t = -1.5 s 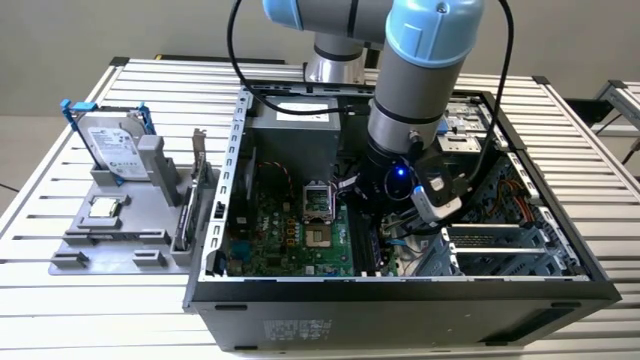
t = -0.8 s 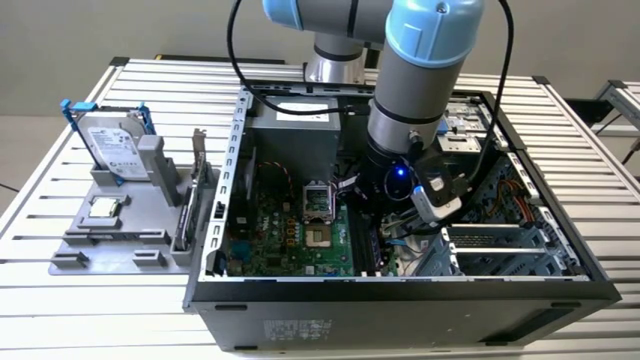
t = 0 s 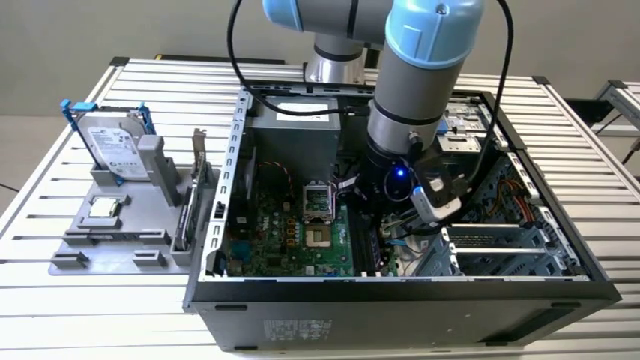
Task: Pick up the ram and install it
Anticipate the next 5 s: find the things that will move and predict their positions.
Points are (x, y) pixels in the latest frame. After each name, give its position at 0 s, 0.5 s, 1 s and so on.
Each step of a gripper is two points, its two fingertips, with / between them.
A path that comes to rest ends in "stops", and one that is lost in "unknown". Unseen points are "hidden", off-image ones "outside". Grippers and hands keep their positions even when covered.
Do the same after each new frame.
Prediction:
gripper: (373, 226)/(373, 226) (373, 227)/(373, 227) (373, 228)/(373, 228) (373, 228)/(373, 228) (401, 223)/(347, 223) (402, 220)/(347, 220) (404, 214)/(348, 214) (404, 211)/(348, 211) (404, 211)/(348, 211) (374, 216)/(374, 216) (374, 216)/(374, 216)

